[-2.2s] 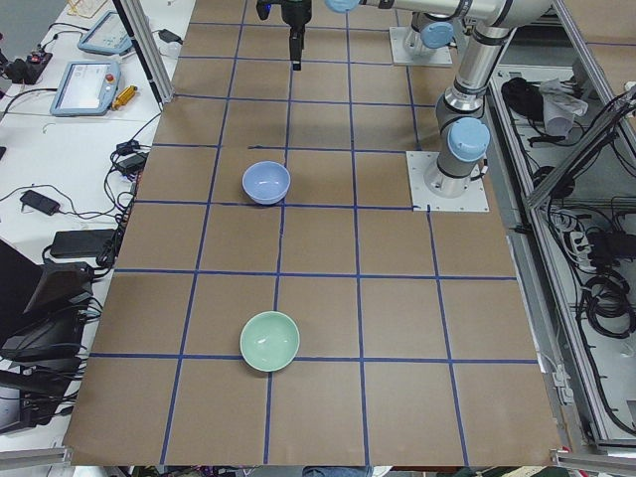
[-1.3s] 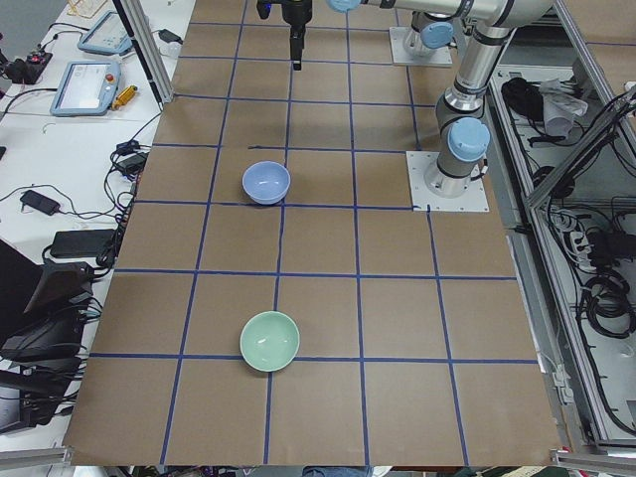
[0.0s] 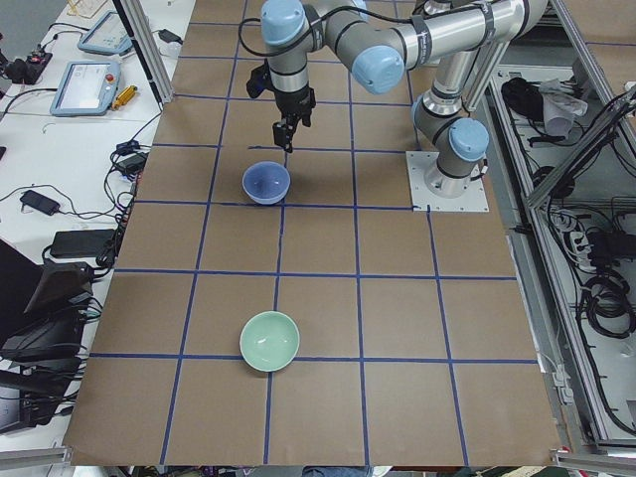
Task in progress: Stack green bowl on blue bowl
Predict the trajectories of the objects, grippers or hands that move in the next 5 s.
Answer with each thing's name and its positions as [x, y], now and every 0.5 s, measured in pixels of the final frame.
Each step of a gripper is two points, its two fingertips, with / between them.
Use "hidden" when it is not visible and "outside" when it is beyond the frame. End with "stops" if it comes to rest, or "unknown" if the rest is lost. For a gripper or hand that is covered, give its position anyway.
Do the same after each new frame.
robot's left gripper: [290, 152]/[306, 128] [284, 210]/[311, 190] [283, 270]/[315, 255] [291, 316]/[324, 307] [289, 337]/[322, 332] [288, 344]/[320, 342] [293, 346]/[321, 344] [299, 345]/[312, 344] [304, 345]/[307, 344] stops

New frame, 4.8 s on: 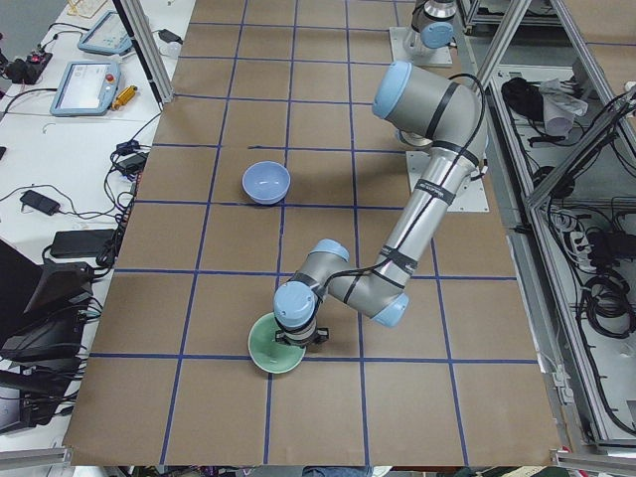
green bowl: [277, 343] [267, 335] [250, 303] [228, 252] [235, 221] [248, 193] [260, 165] [263, 172] [265, 179] stops
robot's left gripper: [304, 345]/[307, 344] [299, 340]/[301, 340] [283, 315]/[285, 315] [258, 263]/[260, 263] [260, 205]/[262, 206] [275, 176]/[277, 176] [287, 166]/[288, 166] [289, 167]/[291, 167] [280, 168]/[299, 169] [273, 152]/[302, 150] [274, 105]/[301, 95]

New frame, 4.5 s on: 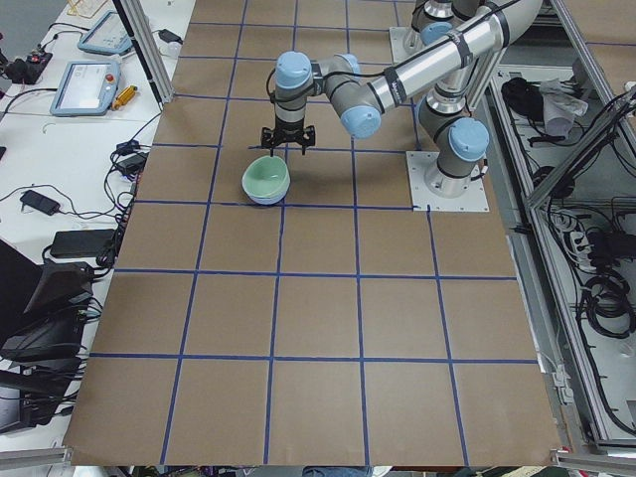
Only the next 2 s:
robot's left gripper: [273, 154]/[302, 152] [273, 106]/[301, 98] [284, 86]/[304, 71] [296, 81]/[306, 63] [308, 81]/[312, 61]

